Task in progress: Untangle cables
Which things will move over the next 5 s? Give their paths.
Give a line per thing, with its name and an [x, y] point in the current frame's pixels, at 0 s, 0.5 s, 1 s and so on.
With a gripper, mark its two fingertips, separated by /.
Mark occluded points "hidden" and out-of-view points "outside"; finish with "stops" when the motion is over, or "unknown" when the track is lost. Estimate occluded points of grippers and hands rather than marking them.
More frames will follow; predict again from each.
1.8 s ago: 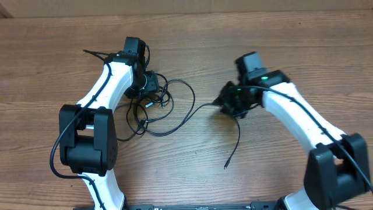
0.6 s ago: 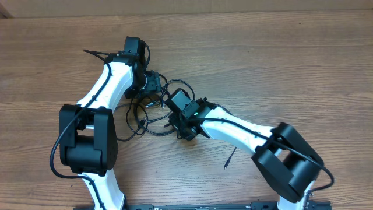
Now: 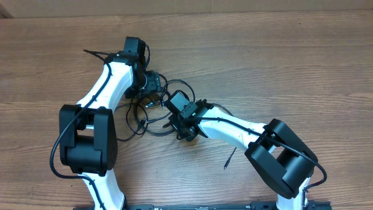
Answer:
black USB cable: [192, 121] [194, 121] [205, 121] [216, 120] [225, 118] stops
black cable with silver plug: [164, 105] [165, 105] [171, 101] [178, 98] [185, 96] stops
robot's left gripper: [138, 94]/[158, 89] [137, 94]/[159, 89] [150, 92]/[173, 89] [170, 93]/[186, 92] [155, 101]/[180, 99] [159, 98]/[171, 95] [169, 103]/[189, 102] [171, 103]/[192, 105] [176, 107]/[176, 107] [160, 83]/[183, 85] [170, 100]/[190, 103]
robot's right gripper: [178, 127]/[179, 129] [181, 127]/[181, 127] [197, 120]/[197, 120] [218, 113]/[218, 113] [237, 113]/[237, 113] [240, 112]/[240, 112] stops

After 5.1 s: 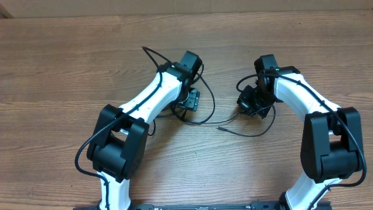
black cable with silver plug: [187, 97] [187, 97] [186, 96] [183, 96] [181, 95] [182, 96] [183, 98] [184, 99] [179, 96] [174, 93] [169, 91]
robot's left gripper: [171, 102]/[191, 105] [175, 102]/[190, 106] [179, 105]/[179, 105] [138, 71]/[138, 71] [102, 85]/[107, 81] [160, 78]/[177, 78] [196, 86]/[212, 92] [198, 100]/[210, 104] [203, 108]/[212, 110] [204, 109]/[204, 109] [180, 85]/[180, 85]
robot's right gripper: [240, 112]/[240, 112] [240, 110]/[240, 110] [238, 112]/[238, 112] [239, 114]/[239, 114] [252, 115]/[252, 115] [252, 115]/[252, 115] [241, 113]/[241, 113] [238, 112]/[238, 112] stops

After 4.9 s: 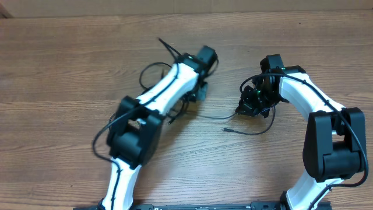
robot's left gripper: [187, 94]/[187, 94] [140, 75]/[140, 75] [150, 78]/[166, 77] [186, 90]/[199, 94] [186, 107]/[193, 112] [181, 110]/[185, 115] [186, 112]/[186, 112] [188, 102]/[188, 102] [188, 98]/[189, 98] [190, 99]/[190, 99] [193, 99]/[193, 99]
robot's right gripper: [238, 112]/[238, 112] [241, 114]/[241, 114] [244, 115]/[244, 115] [245, 116]/[245, 116] [245, 116]/[245, 116] [245, 116]/[245, 116] [236, 111]/[251, 121] [225, 111]/[237, 124] [204, 105]/[210, 117] [193, 108]/[197, 123] [199, 103]/[202, 118]

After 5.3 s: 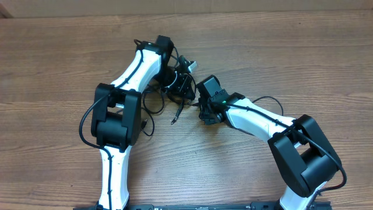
black USB cable: [231, 109] [233, 107] [234, 103] [228, 102] [236, 106] [234, 97] [233, 96] [231, 96] [233, 97] [237, 98] [248, 102]
black cable with silver plug: [172, 90] [169, 89] [153, 81] [149, 83] [171, 86] [177, 87] [178, 88] [178, 91] [160, 93] [142, 95] [141, 95]
robot's left gripper: [194, 97]/[194, 97] [191, 91]/[191, 91] [169, 64]/[169, 64] [134, 52]/[134, 52] [120, 58]/[120, 58] [148, 69]/[166, 64] [194, 80]/[214, 77] [208, 88]/[208, 88] [180, 91]/[180, 91] [158, 93]/[158, 93] [157, 93]/[157, 93]
robot's right gripper: [203, 105]/[204, 112] [203, 101]/[203, 101] [214, 93]/[214, 93] [234, 87]/[234, 87] [246, 81]/[246, 81] [239, 68]/[239, 68] [237, 70]/[237, 70] [236, 71]/[236, 71] [236, 73]/[236, 73] [240, 72]/[240, 72] [261, 78]/[261, 78]

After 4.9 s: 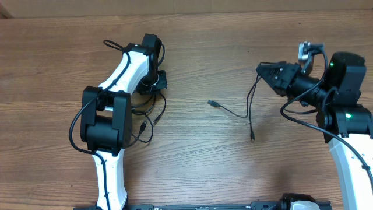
black USB cable: [245, 101] [261, 104] [264, 111] [266, 115] [266, 115] [266, 115] [266, 115] [268, 113] [272, 110] [274, 106] [273, 105]
robot's right gripper: [259, 71]/[259, 71] [279, 103]/[280, 105] [269, 111]/[291, 130] [278, 114]/[305, 132] [242, 106]/[250, 107] [233, 99]/[241, 100] [231, 96]/[238, 97] [235, 97]/[235, 97] [246, 84]/[246, 84] [258, 72]/[258, 72] [253, 68]/[268, 71]

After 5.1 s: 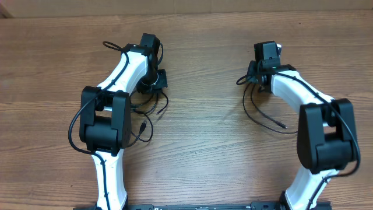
black USB cable: [273, 104] [273, 104] [272, 105] [272, 105] [272, 105] [271, 106] [269, 107] [267, 108] [265, 109] [263, 109] [262, 110]
robot's right gripper: [254, 72]/[269, 75] [244, 89]/[262, 93] [245, 99]/[259, 102] [238, 104]/[257, 107] [243, 123]/[265, 120] [255, 125]/[260, 124] [252, 119]/[252, 119] [247, 120]/[247, 120] [242, 107]/[242, 107] [252, 105]/[252, 105] [232, 115]/[255, 118]

